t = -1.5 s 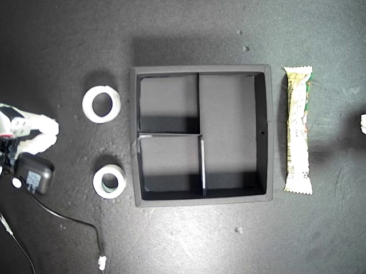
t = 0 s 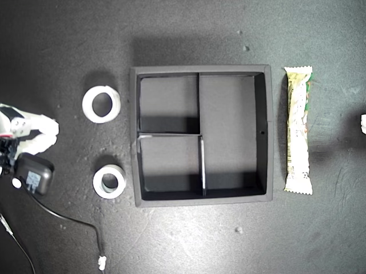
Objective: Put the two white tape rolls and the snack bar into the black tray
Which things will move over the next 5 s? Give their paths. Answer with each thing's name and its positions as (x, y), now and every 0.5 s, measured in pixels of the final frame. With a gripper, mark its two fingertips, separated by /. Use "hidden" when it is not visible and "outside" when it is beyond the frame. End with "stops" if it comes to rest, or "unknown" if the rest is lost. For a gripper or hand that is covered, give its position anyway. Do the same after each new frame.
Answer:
wide white tape roll: (101, 104) (101, 104) (101, 104) (101, 104) (101, 104) (100, 104) (109, 105) (135, 105) (157, 106) (164, 101) (179, 112)
robot's left gripper: (51, 135)/(51, 134) (51, 135)/(51, 134) (51, 133)/(51, 132) (79, 137)/(82, 130) (89, 131)/(95, 114) (87, 130)/(95, 115) (90, 115)/(91, 112) (122, 116)/(123, 114) (153, 122)/(154, 120) (157, 121)/(163, 112) (136, 132)/(145, 117)
robot's right gripper: outside outside outside (345, 121)/(345, 120) (339, 133)/(339, 132) (338, 137)/(338, 137) (340, 121)/(340, 121) (349, 117)/(349, 117) (355, 133)/(358, 129) (324, 129)/(310, 124) (306, 127)/(285, 120)

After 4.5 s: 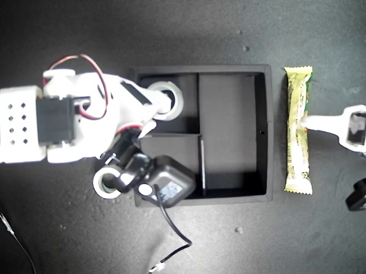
wide white tape roll: (164, 101) (179, 112) stops
small white tape roll: (109, 182) hidden (109, 182) (109, 182) (109, 182) (106, 179) (128, 177) (156, 176) (185, 174) stops
yellow wrapped snack bar: (299, 130) (299, 130) (301, 133) (287, 146) (283, 157) (258, 128) (243, 122) (233, 124) (222, 126) stops
robot's left gripper: (157, 121)/(163, 112) (136, 132)/(145, 117) (104, 216)/(111, 206) (104, 211)/(110, 201) (104, 208)/(110, 199) (101, 194)/(107, 185) (101, 194)/(102, 192) (159, 191)/(161, 190) (150, 202)/(164, 188) (68, 151)/(68, 150) (70, 143)/(70, 142)
robot's right gripper: (324, 129)/(310, 124) (306, 127)/(285, 120) (319, 114)/(317, 112) (281, 131)/(279, 129) (269, 151)/(268, 150) (243, 125)/(241, 125) (237, 117)/(214, 112) (286, 125)/(283, 121) (293, 137)/(293, 137) (361, 105)/(361, 104) outside

